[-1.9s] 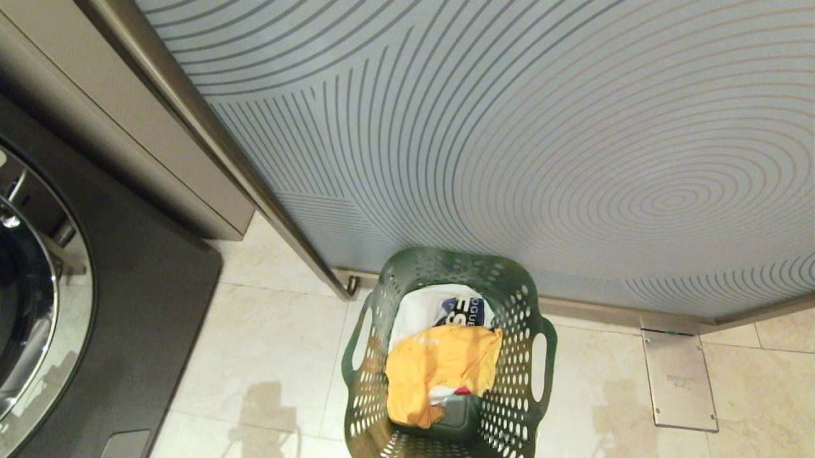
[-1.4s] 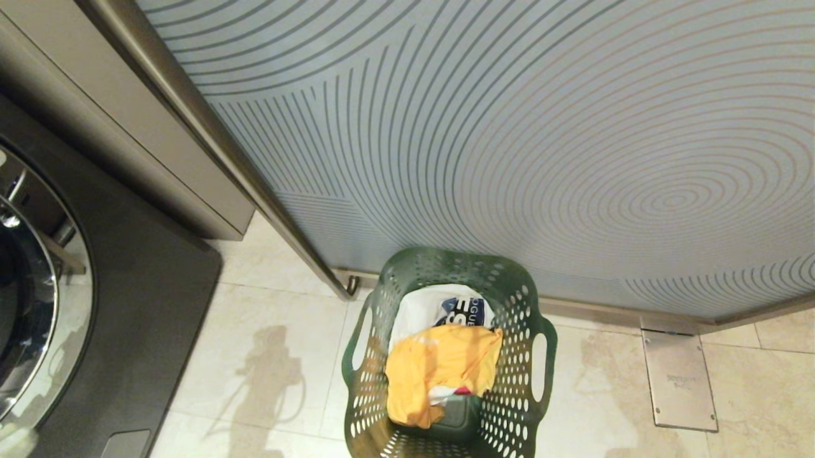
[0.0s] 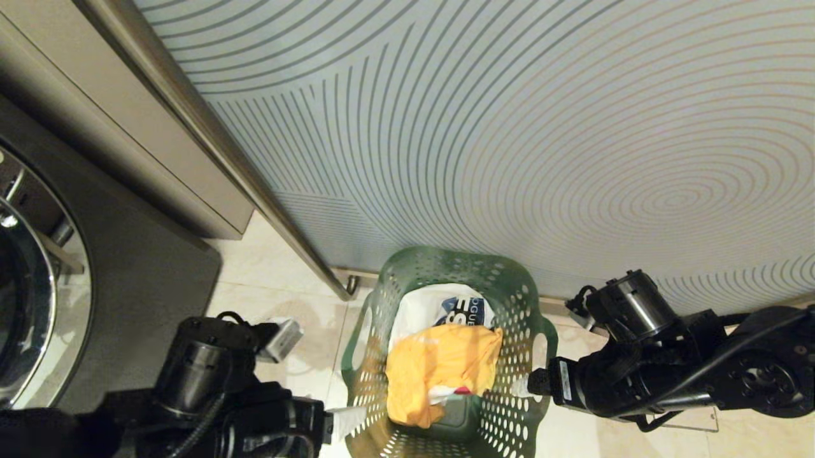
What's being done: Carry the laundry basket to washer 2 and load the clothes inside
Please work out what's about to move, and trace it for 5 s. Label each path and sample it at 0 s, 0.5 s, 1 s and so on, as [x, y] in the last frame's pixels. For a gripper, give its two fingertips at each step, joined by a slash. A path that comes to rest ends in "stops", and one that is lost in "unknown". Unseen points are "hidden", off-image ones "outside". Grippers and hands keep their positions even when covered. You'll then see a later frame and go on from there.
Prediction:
robot's left gripper: [308, 401]/[363, 413] [329, 371]/[388, 384] [342, 347]/[399, 362] [353, 343]/[408, 354] [361, 330]/[414, 336] [366, 329]/[417, 330] [370, 319]/[419, 317] [356, 322]/[405, 319] [368, 339]/[416, 336] [385, 360]/[434, 357] [398, 367]/[423, 366]
robot's right gripper: [514, 386]/[571, 401] [518, 380]/[577, 395] [518, 377]/[577, 394] [502, 354]/[555, 370] [488, 346]/[536, 360] [475, 341]/[520, 352] [473, 351]/[517, 362] [475, 352]/[518, 363] [477, 356]/[521, 366] stops

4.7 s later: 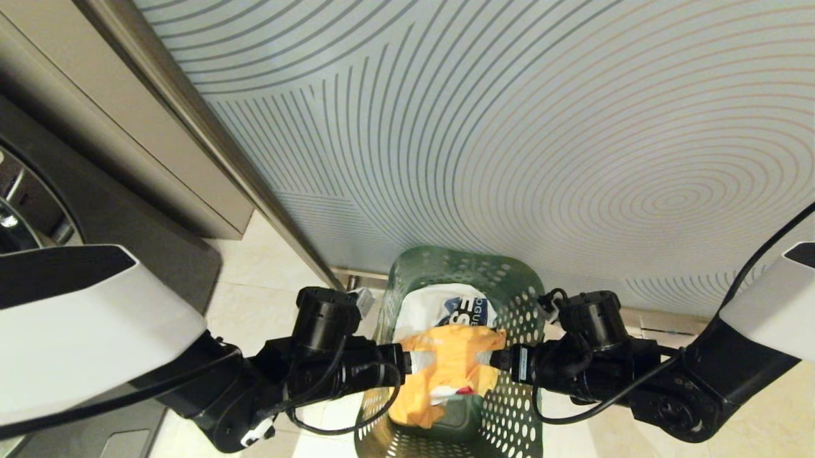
robot's left gripper: [388, 363]/[434, 361] [408, 368]/[413, 368] [412, 374]/[418, 374] [415, 376]/[420, 377] [419, 376]/[424, 376] [424, 379]/[431, 380] [424, 380]/[431, 381] [425, 383]/[431, 384] [426, 387]/[432, 388] stops
robot's right gripper: [479, 355]/[524, 366] [482, 355]/[528, 366] [484, 358]/[529, 368] [503, 363]/[512, 365] [506, 369]/[515, 371] [508, 370]/[516, 371] [510, 367]/[513, 368] [508, 367]/[512, 368] [507, 370]/[511, 371] [501, 382]/[505, 383] [501, 387]/[505, 387]

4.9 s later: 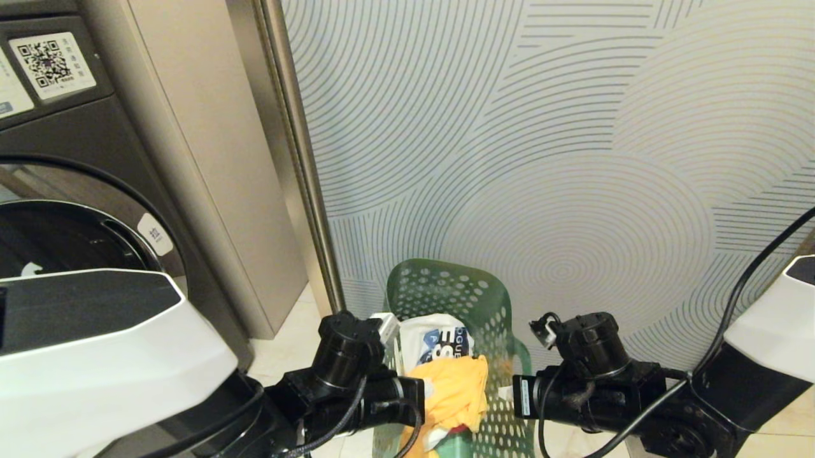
green laundry basket: [452, 375] [457, 378] [461, 380] [454, 382] [451, 383] [451, 386] [452, 388] [454, 391] [453, 389] [457, 388] [479, 390]
robot's left gripper: [427, 388]/[433, 389] [432, 383]/[437, 384] [434, 387]/[438, 388] [428, 395]/[433, 396] [424, 401]/[428, 402] [422, 407]/[426, 409] [421, 407]/[425, 409] [421, 408]/[426, 410] [429, 401]/[434, 403] [431, 405]/[435, 406] [449, 392]/[453, 394]
robot's right gripper: [501, 387]/[505, 387] [504, 392]/[508, 392] [505, 394]/[509, 394] [505, 395]/[509, 394] [505, 395]/[509, 395] [505, 396]/[509, 396] [506, 397]/[509, 397] [506, 397]/[510, 397] [508, 399]/[512, 399] [510, 399]/[514, 398] [536, 393]/[541, 393]

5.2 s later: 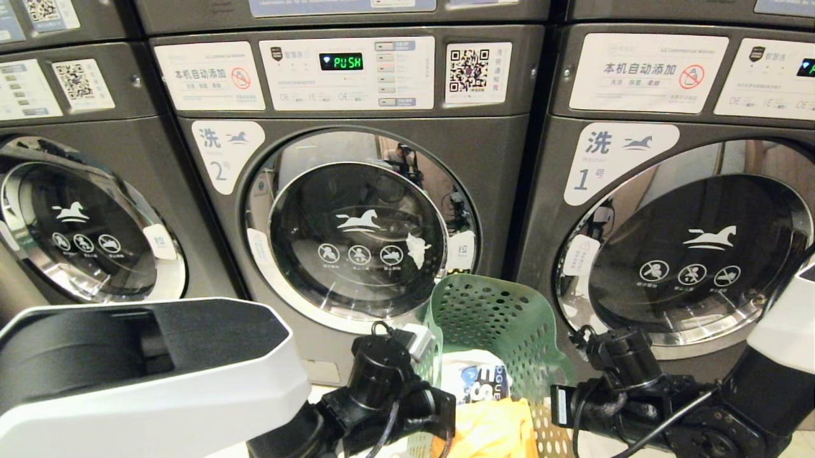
green laundry basket: [492, 392] [513, 391] [518, 390] [522, 391] [526, 389] [529, 387] [531, 385] [530, 385] [532, 385] [542, 383] [564, 389]
robot's left gripper: [460, 390]/[464, 391] [488, 396]/[493, 398] [490, 399]/[494, 402] [492, 405]/[496, 407] [508, 406]/[513, 409] [510, 409]/[514, 412] [512, 413]/[516, 415] [503, 427]/[507, 430] [482, 400]/[515, 416] [434, 370]/[482, 387] [418, 370]/[472, 388]
robot's right gripper: [549, 396]/[553, 396] [567, 395]/[572, 397] [567, 393]/[571, 395] [570, 397]/[575, 398] [587, 391]/[591, 393] [584, 386]/[589, 388] [582, 384]/[587, 386] [583, 384]/[587, 386] [584, 383]/[588, 385] [613, 372]/[618, 373] [641, 363]/[646, 364]

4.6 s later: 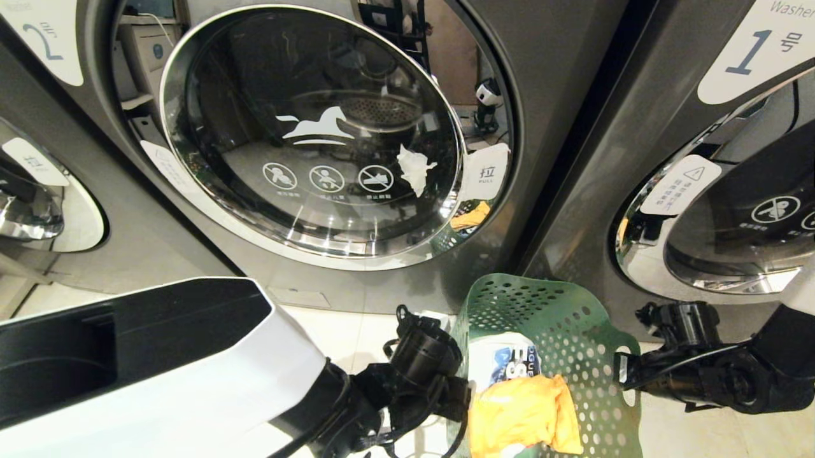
green laundry basket: [545, 383] [569, 390] [591, 394] [605, 394] [614, 394] stops
robot's left gripper: [426, 371]/[475, 387] [415, 371]/[470, 390] [406, 377]/[464, 398] [403, 378]/[462, 400] [398, 381]/[458, 403] [379, 368]/[430, 384] [315, 346]/[317, 346] [65, 401]/[69, 400] outside outside outside
robot's right gripper: [619, 370]/[624, 371] [645, 361]/[650, 362] [672, 362]/[677, 364] [690, 371]/[696, 373] [678, 375]/[715, 387] [689, 340]/[736, 353] [775, 316]/[778, 316] outside outside outside outside

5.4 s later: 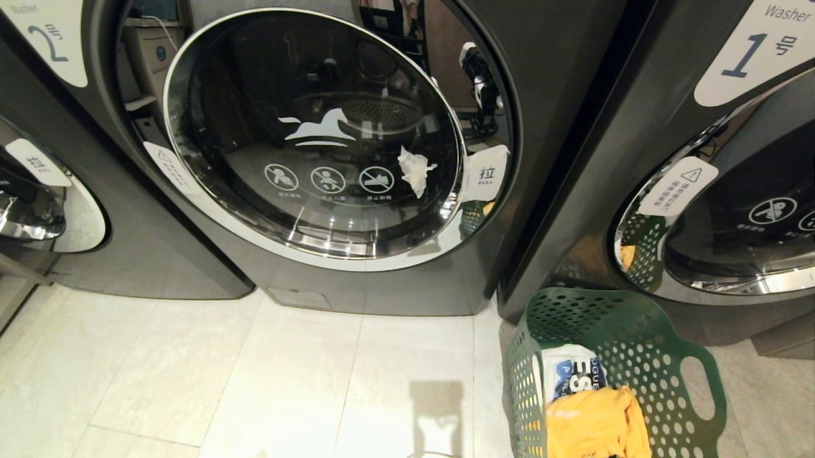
green laundry basket: [614, 394] [612, 396] [609, 399] [604, 403] [598, 408] [577, 410] [545, 410] [523, 408] [504, 405] [470, 400] [467, 398]

